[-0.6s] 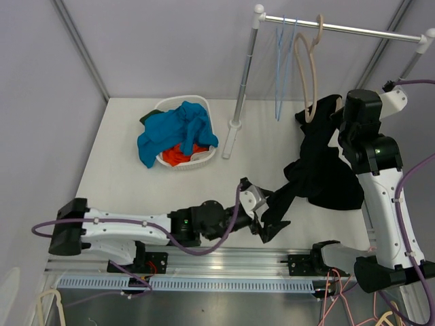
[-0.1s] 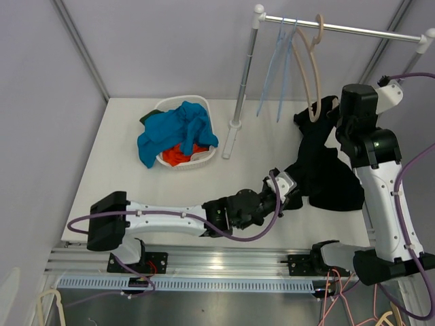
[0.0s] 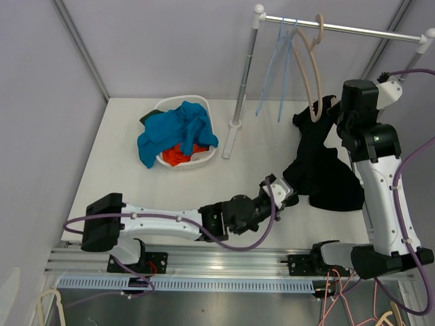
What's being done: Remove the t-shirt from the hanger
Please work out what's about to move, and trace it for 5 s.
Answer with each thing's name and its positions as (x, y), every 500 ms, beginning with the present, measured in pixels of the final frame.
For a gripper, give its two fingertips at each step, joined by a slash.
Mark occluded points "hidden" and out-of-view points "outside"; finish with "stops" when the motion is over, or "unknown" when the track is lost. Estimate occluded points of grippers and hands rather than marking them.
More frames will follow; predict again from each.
black t-shirt: (323, 163) (317, 168) (312, 173) (311, 170) (295, 182) (277, 173) (240, 145) (183, 115) (175, 106) (173, 122) (178, 148)
beige plastic hanger: (330, 129) (339, 129) (349, 129) (336, 163) (316, 198) (316, 209) (324, 158) (339, 109) (343, 92) (340, 81) (335, 78)
robot's left gripper: (296, 191)/(296, 191) (274, 213)/(274, 213) (254, 220)/(254, 220) (263, 170)/(263, 170) (218, 173)/(218, 173) (213, 152)/(213, 152) (182, 60)/(182, 60) outside outside (180, 48)/(180, 48) (187, 127)/(187, 127)
robot's right gripper: (340, 108)/(340, 108) (355, 110)/(355, 110) (350, 108)/(350, 108) (343, 123)/(344, 123) (317, 171)/(317, 171) (324, 179)/(324, 179) (338, 128)/(338, 128) (355, 82)/(355, 82) (362, 58)/(362, 58) (351, 50)/(351, 50) (342, 47)/(342, 47)

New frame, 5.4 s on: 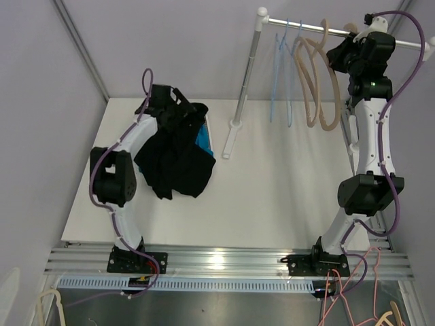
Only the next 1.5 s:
beige plastic hanger: (322, 80) (333, 80) stops
robot's left gripper: (181, 125)/(195, 111) (174, 94)/(194, 80) (156, 110)/(180, 100) (161, 170)/(181, 167)
robot's right gripper: (330, 54)/(330, 54) (324, 55)/(340, 60) (352, 77)/(381, 90) (312, 155)/(334, 161)

